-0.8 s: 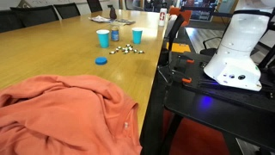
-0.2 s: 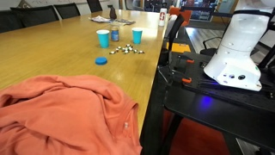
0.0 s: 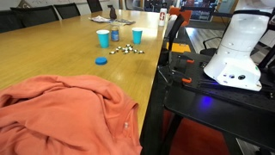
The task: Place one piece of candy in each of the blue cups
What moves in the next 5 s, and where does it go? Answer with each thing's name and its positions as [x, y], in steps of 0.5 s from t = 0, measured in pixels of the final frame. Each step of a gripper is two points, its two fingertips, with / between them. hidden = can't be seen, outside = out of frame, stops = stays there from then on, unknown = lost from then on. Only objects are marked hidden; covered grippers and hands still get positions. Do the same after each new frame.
small wrapped candy: [135, 51] [135, 51] [135, 51] [135, 51] [135, 51] [135, 51] [135, 51] [135, 51] [135, 51] [134, 51] [131, 41]
gripper: [153, 5]/[146, 7] [153, 5]/[146, 6] [152, 6]/[145, 8] [146, 11]/[138, 12] [144, 27]/[136, 30] [144, 37]/[135, 41] [143, 39]/[135, 42] [140, 45]/[132, 48] [139, 50]/[132, 53] [135, 51]/[133, 52] [132, 41]/[131, 41]

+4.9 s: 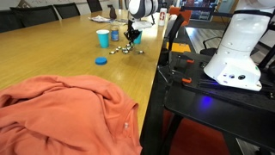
small wrapped candy: [131, 43] [135, 23] [136, 26] hidden hidden hidden hidden hidden hidden hidden hidden
small wrapped candy: [126, 52] [126, 52] [126, 52] [126, 52] [126, 52] [126, 52] [126, 52] [126, 52] [126, 51] [121, 42] [113, 25]
gripper: [132, 44]/[130, 44] [136, 22]/[134, 22] [137, 23]/[135, 23] [135, 27]/[131, 27] [137, 26]/[127, 24] [136, 35]/[126, 36] [134, 45]/[124, 48] [134, 48]/[125, 51] [130, 51]/[126, 52] [123, 46]/[122, 46] [113, 23]/[111, 23]

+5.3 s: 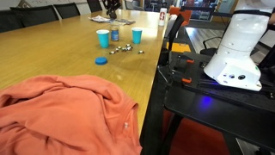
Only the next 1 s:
small wrapped candy: [108, 14] [104, 19] hidden
gripper: [109, 15]/[108, 15] [105, 20]/[103, 19] [105, 29]/[101, 29]

